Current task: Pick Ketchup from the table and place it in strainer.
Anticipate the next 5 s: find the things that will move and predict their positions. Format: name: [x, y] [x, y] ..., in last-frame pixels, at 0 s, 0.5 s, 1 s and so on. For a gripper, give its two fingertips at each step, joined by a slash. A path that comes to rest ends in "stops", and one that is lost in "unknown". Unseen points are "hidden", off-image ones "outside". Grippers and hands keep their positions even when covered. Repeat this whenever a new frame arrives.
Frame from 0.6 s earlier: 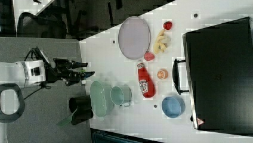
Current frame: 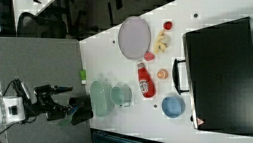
red ketchup bottle: [145, 81] [145, 81] [145, 81] [145, 81] [146, 81] [144, 81] [141, 80] [133, 82] [114, 89] [95, 96] [88, 99]
black robot gripper: [72, 88]/[83, 104] [91, 87]/[99, 98] [109, 86]/[114, 91] [127, 85]/[130, 85] [141, 85]/[144, 86] [146, 85]/[149, 87] [144, 85]/[146, 87] [136, 87]/[138, 89] [116, 95]/[119, 96] [97, 102]/[99, 103] [88, 106]/[91, 107]

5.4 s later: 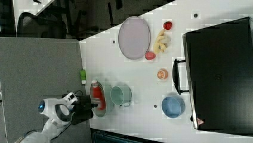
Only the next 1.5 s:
black robot gripper: [96, 105]/[98, 105] [93, 96]/[97, 101] [89, 87]/[96, 96] [86, 78]/[96, 92]

